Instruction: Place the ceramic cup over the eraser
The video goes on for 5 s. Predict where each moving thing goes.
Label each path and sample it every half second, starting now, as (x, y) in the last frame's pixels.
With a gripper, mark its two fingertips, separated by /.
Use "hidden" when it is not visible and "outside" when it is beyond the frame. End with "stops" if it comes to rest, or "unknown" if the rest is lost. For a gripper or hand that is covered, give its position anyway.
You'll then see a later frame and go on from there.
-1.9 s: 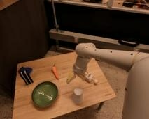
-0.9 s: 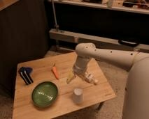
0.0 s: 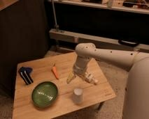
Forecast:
white ceramic cup: (78, 96) (78, 96) (78, 96) (78, 96) (78, 96) (78, 96) (78, 96) (75, 96) (73, 96) stops
robot's right gripper: (68, 82)/(81, 79) (69, 81)/(84, 77) (70, 82)/(85, 77) (71, 87)/(85, 82) (71, 93)/(86, 88) (69, 96)/(84, 91) (68, 97)/(82, 91) (70, 97)/(79, 93) (74, 94)/(75, 94) (74, 94)/(75, 94) (70, 96)/(78, 93)

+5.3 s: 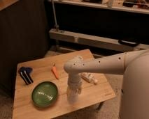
white ceramic cup: (73, 96) (75, 93) (75, 93) (75, 93) (75, 93) (74, 94) (73, 94) (74, 93) stops
robot's right gripper: (68, 96)/(80, 90) (68, 93)/(83, 86) (67, 91)/(82, 84) (68, 89)/(81, 84) (72, 88)/(76, 86) (72, 88)/(73, 88) (69, 90)/(77, 86) (66, 90)/(81, 84) (66, 90)/(81, 84) (67, 91)/(81, 85) (67, 92)/(81, 85)

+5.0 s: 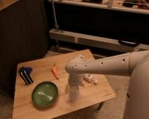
white ceramic cup: (74, 93) (74, 93) (74, 91) (73, 79) (68, 63) (54, 59) (43, 58) (37, 58) (36, 59) (36, 59) (33, 57)
robot's right gripper: (67, 92)/(81, 85) (71, 90)/(76, 88) (74, 87)/(75, 87) (76, 74)/(77, 73) (70, 58)/(71, 58) (52, 52)/(53, 51) (41, 52)/(42, 51) (36, 52)/(37, 51) (36, 52)/(37, 51) (35, 52)/(36, 51) (34, 50)/(34, 49)

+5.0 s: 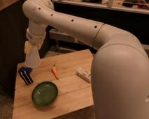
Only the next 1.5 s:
white ceramic cup: (33, 57) (27, 58) (23, 62) (22, 67)
robot's right gripper: (34, 50)/(34, 49) (26, 49)/(26, 48) (20, 55)/(21, 54) (18, 60)/(19, 59)

